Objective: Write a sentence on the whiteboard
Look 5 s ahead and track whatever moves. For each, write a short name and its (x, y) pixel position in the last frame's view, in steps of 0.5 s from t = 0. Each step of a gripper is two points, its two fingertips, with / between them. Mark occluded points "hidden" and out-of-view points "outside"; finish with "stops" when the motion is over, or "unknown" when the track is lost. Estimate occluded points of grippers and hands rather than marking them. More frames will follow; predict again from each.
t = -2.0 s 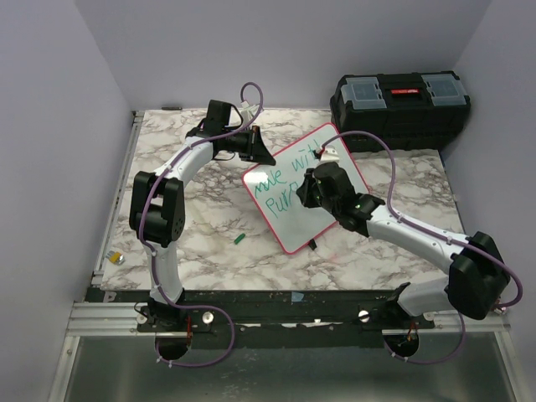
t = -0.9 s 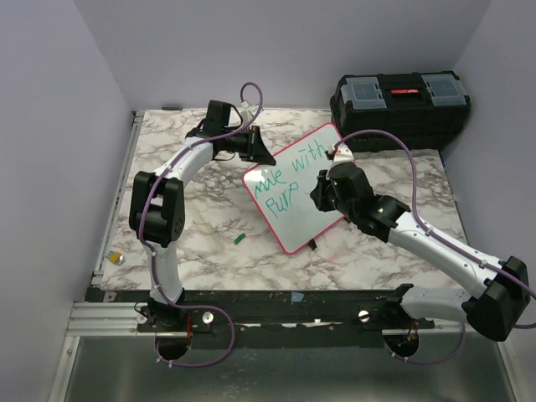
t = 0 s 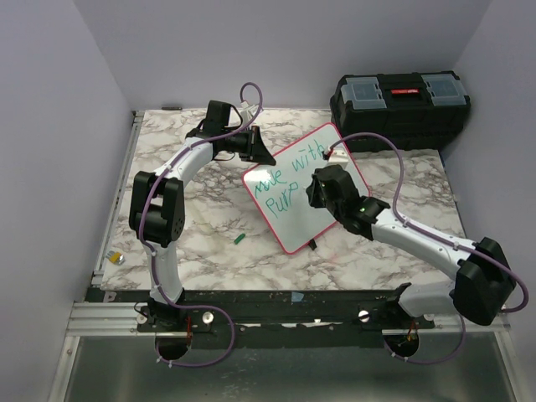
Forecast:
green marker pen: (315, 192) (313, 187) (313, 191) (312, 195) (313, 189) (313, 184) stops
robot's right gripper: (309, 189)/(311, 189) (306, 184)/(309, 184) (304, 188)/(306, 188) (307, 193)/(310, 193) (308, 187)/(310, 187) (306, 183)/(308, 182) (313, 176)/(315, 175) (316, 179)/(318, 179) (315, 179)/(317, 179) (311, 177)/(313, 177) (309, 181)/(311, 181)

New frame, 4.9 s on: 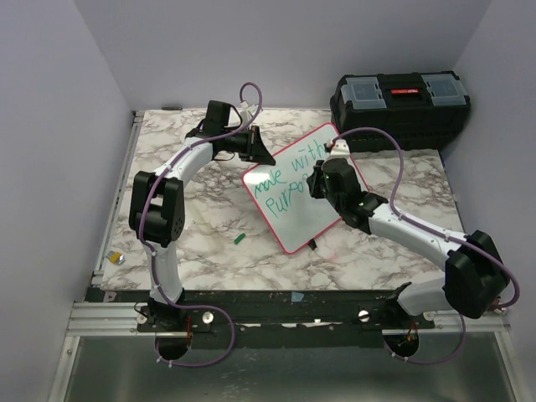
green marker pen: (316, 182) (317, 186) (320, 189) (322, 193) (320, 192) (322, 190) (325, 188) (327, 186) (325, 185) (327, 183) (328, 180)
robot's right gripper: (308, 179)/(311, 179) (311, 183)/(313, 183) (315, 186)/(318, 186) (314, 191)/(317, 191) (312, 190)/(314, 190) (319, 185)/(322, 185) (323, 185)/(325, 185) (321, 184)/(323, 184) (319, 182)/(321, 182) (321, 181)/(323, 181) (321, 177)/(324, 177)

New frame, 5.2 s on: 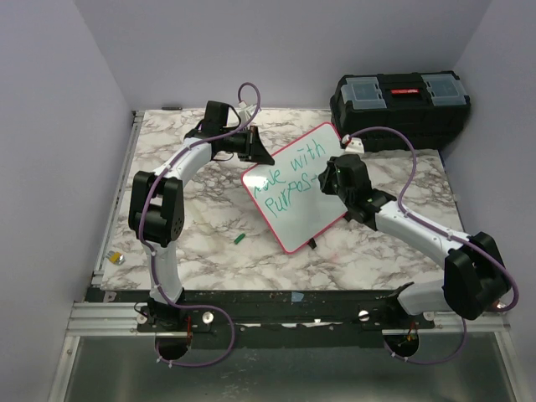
green marker pen: (327, 178) (324, 182) (328, 189) (336, 177) (339, 175) (334, 189) (326, 205) (318, 214) (308, 221) (303, 224) (303, 225)
robot's right gripper: (320, 176)/(322, 177) (316, 180)/(318, 180) (323, 187)/(325, 187) (330, 177)/(333, 177) (334, 170)/(336, 170) (327, 185)/(329, 185) (319, 206)/(321, 206) (311, 212)/(313, 212) (297, 224)/(299, 223) stops

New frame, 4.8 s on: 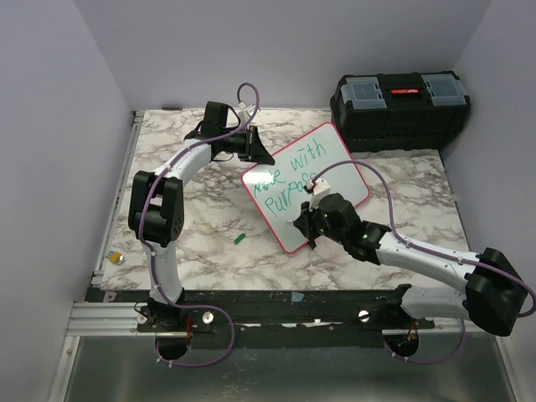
green marker pen: (303, 224) (304, 226) (305, 229) (304, 226) (303, 221) (305, 219) (309, 218) (312, 217) (312, 215) (311, 214) (309, 218)
robot's right gripper: (295, 221)/(297, 220) (297, 224)/(299, 223) (298, 229)/(300, 227) (296, 224)/(298, 223) (295, 221)/(297, 220) (298, 214)/(300, 213) (303, 222)/(305, 222) (307, 219)/(309, 218) (306, 212)/(308, 212) (302, 212)/(305, 211) (300, 215)/(302, 215)

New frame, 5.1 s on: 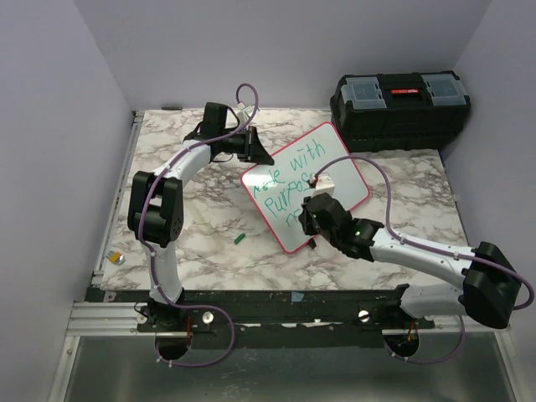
green marker pen: (308, 219) (311, 216) (310, 213) (310, 207) (315, 205) (317, 207) (315, 209) (315, 209) (317, 214) (319, 218) (317, 213)
robot's left gripper: (272, 160)/(272, 160) (272, 160)/(272, 160) (272, 160)/(272, 160) (272, 160)/(272, 160) (267, 165)/(267, 165) stops
robot's right gripper: (301, 216)/(303, 216) (309, 217)/(311, 217) (305, 210)/(308, 210) (303, 201)/(306, 200) (308, 199)/(311, 199) (313, 209)/(315, 208) (308, 205)/(310, 205) (308, 206)/(310, 206) (310, 212)/(312, 212) (312, 215)/(314, 215) (311, 210)/(314, 210)

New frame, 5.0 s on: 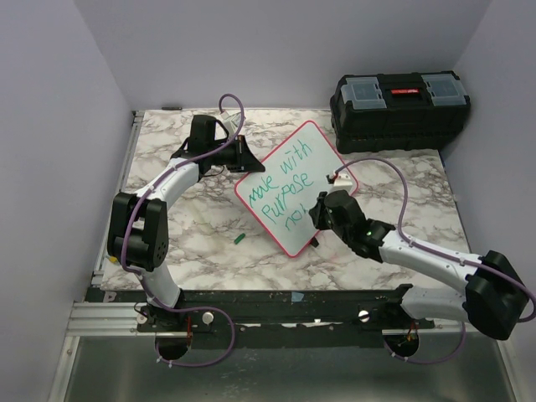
red-framed whiteboard: (298, 187) (298, 187) (298, 187) (298, 187) (298, 187) (298, 187) (305, 185) (313, 188) stops
green marker pen: (317, 213) (319, 213) (321, 213) (320, 206) (320, 200) (326, 171) (340, 176) (345, 183) (345, 186) stops
robot's left gripper: (264, 167)/(264, 167) (264, 167)/(264, 167) (264, 167)/(264, 167) (264, 167)/(264, 167) (264, 168)/(264, 168) (264, 168)/(264, 168) (273, 162)/(274, 162) (283, 166)/(283, 166) (281, 167)/(282, 167) (279, 170)/(283, 172) (275, 162)/(283, 166)
robot's right gripper: (311, 210)/(314, 210) (309, 203)/(312, 203) (314, 211)/(317, 211) (315, 208)/(317, 208) (314, 197)/(316, 197) (319, 166)/(322, 166) (332, 169)/(335, 169) (339, 176)/(341, 176) (339, 180)/(341, 180) stops

